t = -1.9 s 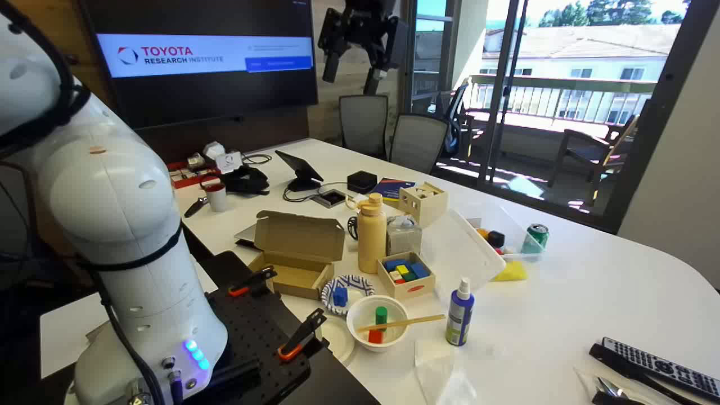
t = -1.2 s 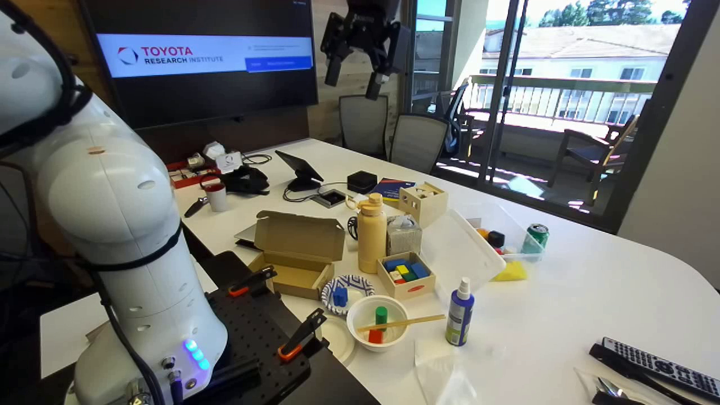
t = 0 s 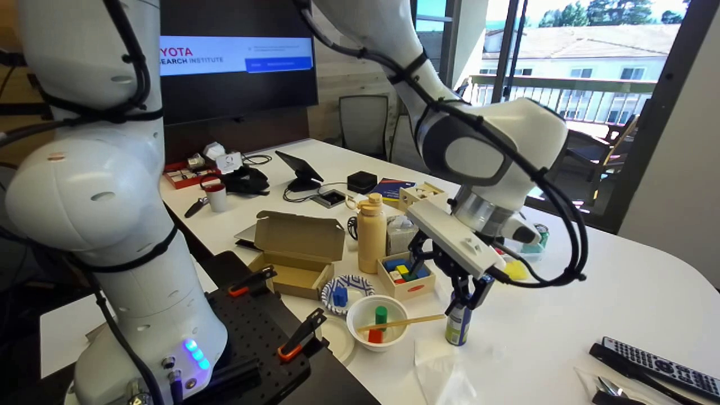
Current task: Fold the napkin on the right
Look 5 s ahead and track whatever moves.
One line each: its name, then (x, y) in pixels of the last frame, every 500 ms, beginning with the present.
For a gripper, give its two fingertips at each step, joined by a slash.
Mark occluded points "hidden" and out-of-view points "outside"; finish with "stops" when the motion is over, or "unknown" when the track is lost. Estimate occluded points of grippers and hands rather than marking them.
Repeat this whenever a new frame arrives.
white napkin: (444, 375) (444, 375) (444, 375) (444, 375) (444, 375) (445, 375) (451, 373) (454, 351) (457, 362) (460, 374) (469, 387)
gripper: (449, 310)/(414, 276) (450, 359)/(420, 321) (464, 388)/(436, 346) (464, 396)/(441, 354) (459, 399)/(441, 365) (451, 388)/(446, 379) (459, 375)/(459, 375) (454, 325)/(453, 325) (444, 321)/(444, 321) (450, 340)/(450, 340) (473, 379)/(473, 378)

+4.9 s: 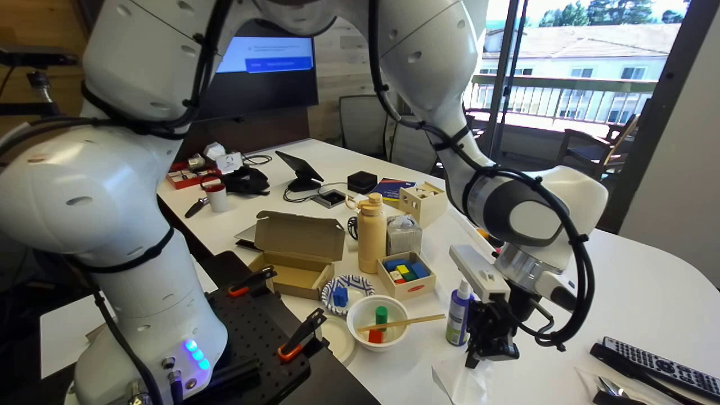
white napkin: (462, 382) (489, 399) (489, 401) (484, 399) (476, 395) (465, 390) stops
blue spray bottle: (459, 314) (459, 314) (459, 314) (459, 314) (458, 313) (451, 310) (441, 307) (435, 304) (434, 304) hidden hidden
gripper: (469, 364)/(468, 364) outside outside (494, 404)/(494, 404) (481, 390)/(480, 390) (462, 377)/(462, 377) (453, 376)/(445, 369) (453, 375)/(430, 354) (457, 374)/(436, 342) (452, 402)/(436, 360) outside/(441, 368)

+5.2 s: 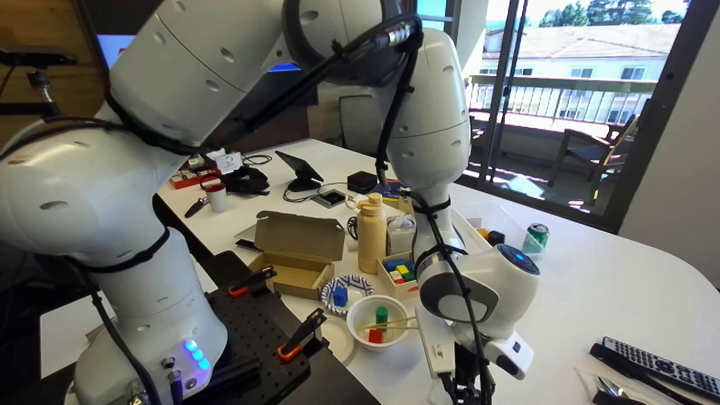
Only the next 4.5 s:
gripper: outside/(440, 374) outside/(437, 382) outside/(441, 364) (468, 398)/(455, 354) outside/(449, 363) outside/(450, 379) outside/(451, 384) outside/(452, 382) (462, 393)/(450, 350) (461, 354)/(445, 312)

